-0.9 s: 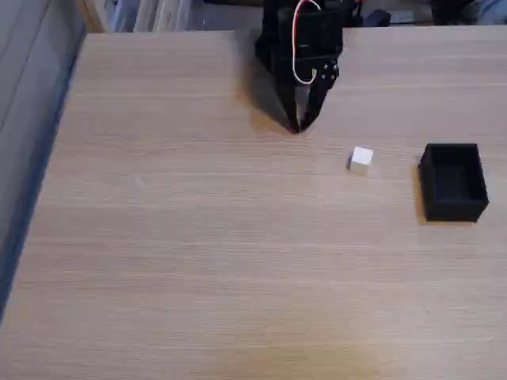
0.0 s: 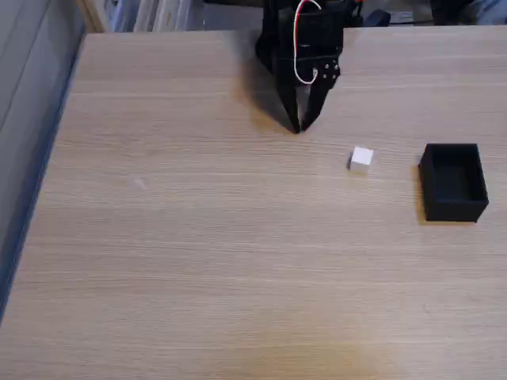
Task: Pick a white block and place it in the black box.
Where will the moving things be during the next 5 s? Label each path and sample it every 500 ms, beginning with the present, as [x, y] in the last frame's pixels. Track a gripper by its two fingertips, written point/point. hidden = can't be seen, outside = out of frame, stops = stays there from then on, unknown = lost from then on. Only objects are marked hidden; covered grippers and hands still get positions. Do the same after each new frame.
white block: [361, 160] [361, 160] [361, 160] [361, 160] [361, 160] [361, 160] [361, 160] [361, 160] [359, 160] [357, 160] [374, 139]
gripper: [301, 130]/[301, 130] [301, 130]/[301, 130] [295, 131]/[295, 131] [307, 122]/[308, 122] [327, 119]/[355, 120] [342, 135]/[374, 141] [344, 143]/[377, 149] [346, 151]/[378, 159] [345, 157]/[374, 164] [347, 161]/[360, 164] [348, 146]/[362, 145]

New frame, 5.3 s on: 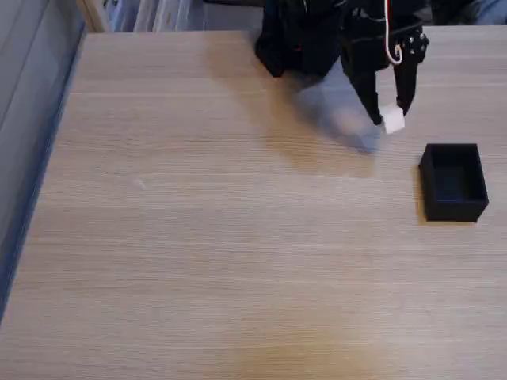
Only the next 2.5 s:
white block: [391, 119] [483, 104] [464, 150] [458, 186] [458, 192] [458, 192]
gripper: [380, 126]/[394, 122] [472, 112]/[484, 103] [452, 162]/[465, 156] [453, 172]/[483, 161] [382, 166]/[382, 166] [304, 145]/[304, 145]

